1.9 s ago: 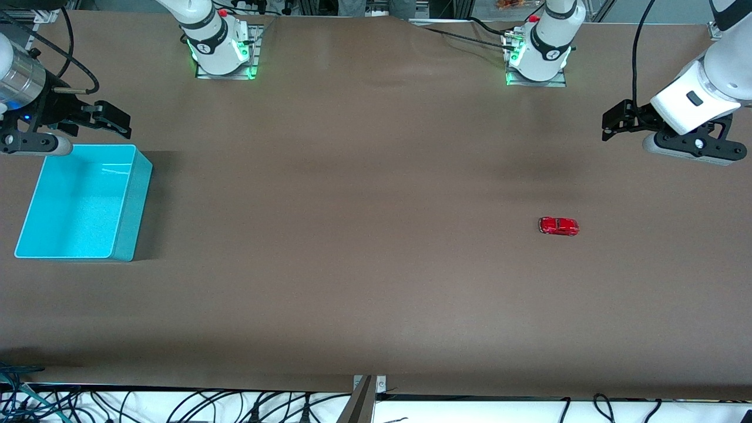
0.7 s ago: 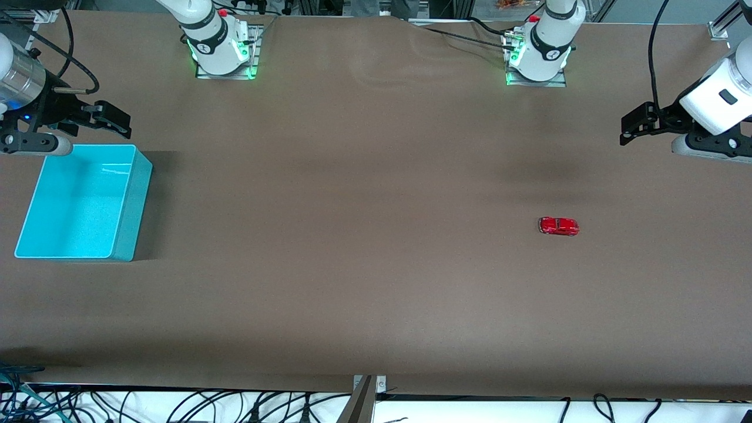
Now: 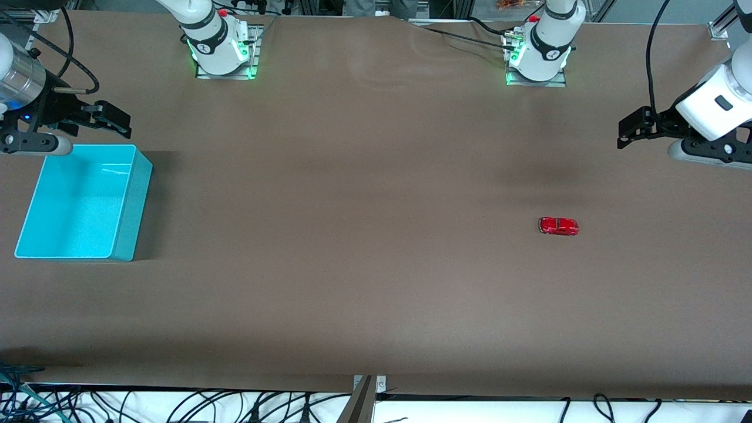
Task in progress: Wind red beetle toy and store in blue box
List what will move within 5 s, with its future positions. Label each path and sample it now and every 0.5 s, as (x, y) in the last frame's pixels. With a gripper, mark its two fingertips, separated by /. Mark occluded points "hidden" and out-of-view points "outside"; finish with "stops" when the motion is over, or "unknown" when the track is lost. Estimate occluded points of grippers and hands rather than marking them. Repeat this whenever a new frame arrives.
red beetle toy car: (559, 226) (559, 226) (559, 226) (559, 226) (559, 226) (559, 226) (559, 226) (559, 229) (560, 229) (581, 230) (604, 229)
right gripper: (618, 149)/(670, 154) (606, 154)/(656, 160) (596, 167)/(637, 183) (583, 181)/(612, 209) (570, 196)/(589, 228) (560, 209)/(569, 241) (556, 213)/(562, 244) (559, 221)/(563, 239) (562, 221)/(564, 239) (584, 222)/(587, 239) (608, 221)/(612, 238)

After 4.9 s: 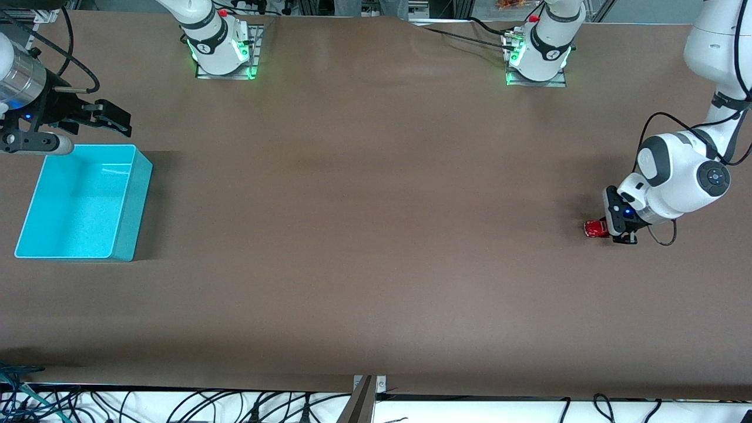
red beetle toy car: (603, 229) (610, 228) (610, 228) (604, 227) (563, 223) (424, 210) (274, 200) (186, 197) (168, 196) stops
left gripper: (130, 137)/(76, 135) (130, 137)/(76, 135) (130, 137)/(76, 135) (130, 137)/(76, 135) (130, 137)/(76, 135) (130, 137)/(76, 135) (130, 137)/(76, 135) (129, 136)/(75, 134) (134, 134)/(82, 136) (133, 135)/(87, 149) (136, 142)/(100, 165)
right gripper: (606, 221)/(611, 239) (613, 220)/(617, 237) (613, 220)/(617, 237) (612, 218)/(616, 239) (609, 211)/(611, 243) (612, 213)/(615, 244) (618, 213)/(620, 244) (620, 213)/(623, 244) (625, 208)/(634, 242) (623, 192)/(642, 226) (615, 175)/(643, 204)

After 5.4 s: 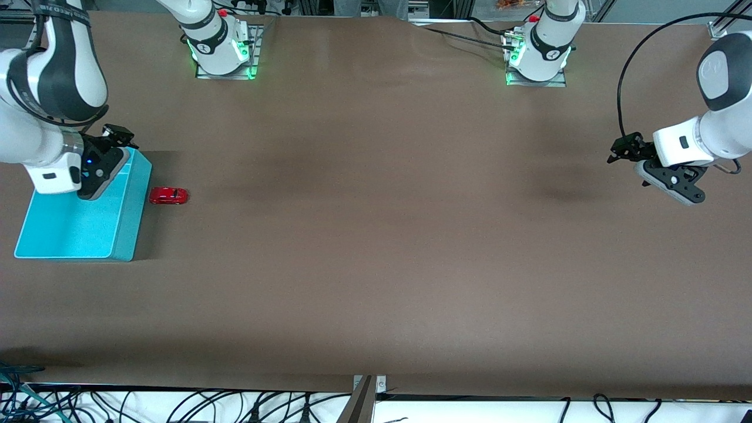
red beetle toy car: (168, 196) (168, 196) (168, 196) (168, 196) (168, 196) (168, 196) (168, 198) (170, 200) (163, 200) (144, 196) (105, 182)
left gripper: (139, 148)/(113, 179) (154, 155)/(133, 188) (152, 165)/(137, 196) (156, 173)/(144, 203) (165, 181)/(156, 210) (170, 184)/(162, 212) (169, 190)/(165, 209) (170, 192)/(167, 208) (162, 191)/(157, 208) (141, 187)/(136, 204) (100, 173)/(93, 191)
right gripper: (607, 162)/(643, 186) (626, 154)/(672, 175) (621, 143)/(670, 164) (615, 141)/(666, 160) (622, 142)/(671, 158) (622, 151)/(671, 160) stops

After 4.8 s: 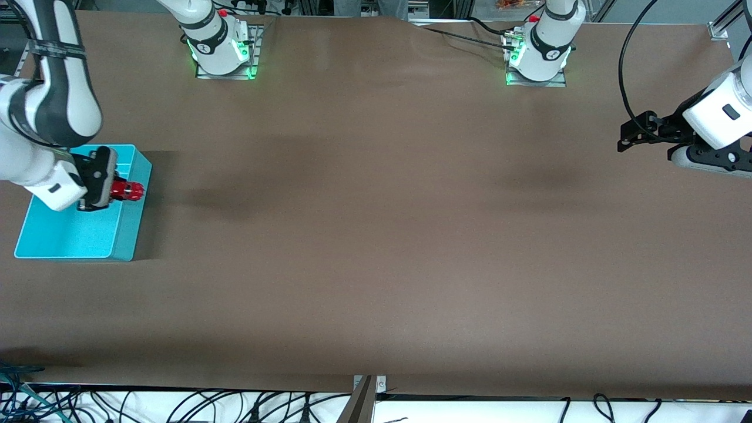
red beetle toy car: (125, 190) (75, 170) (65, 159) (76, 157) (83, 163) (94, 167) (102, 172) stops
left gripper: (120, 181)/(114, 199) (69, 161)/(62, 180) (58, 149)/(49, 168) (71, 148)/(63, 166) (78, 154)/(73, 172) (90, 159)/(84, 177) (99, 162)/(93, 181) (99, 154)/(94, 187) (68, 148)/(66, 186) (47, 135)/(33, 174) (59, 128)/(26, 158)

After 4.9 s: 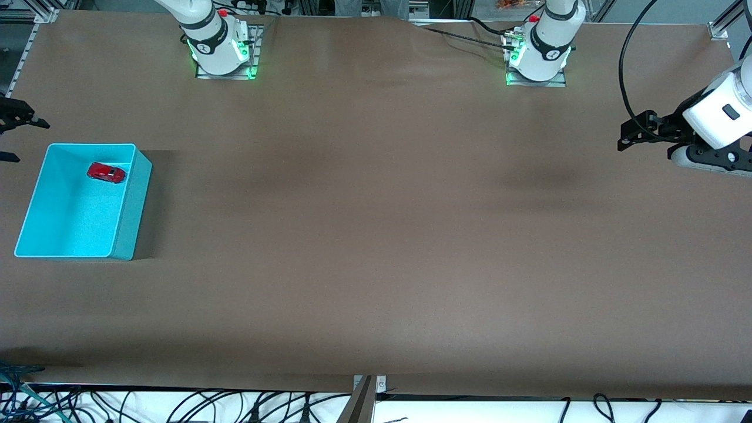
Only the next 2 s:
left gripper: (49, 127)/(20, 161) (95, 133)/(49, 146) (133, 145)/(82, 147) (141, 147)/(89, 145) (129, 139)/(78, 135)

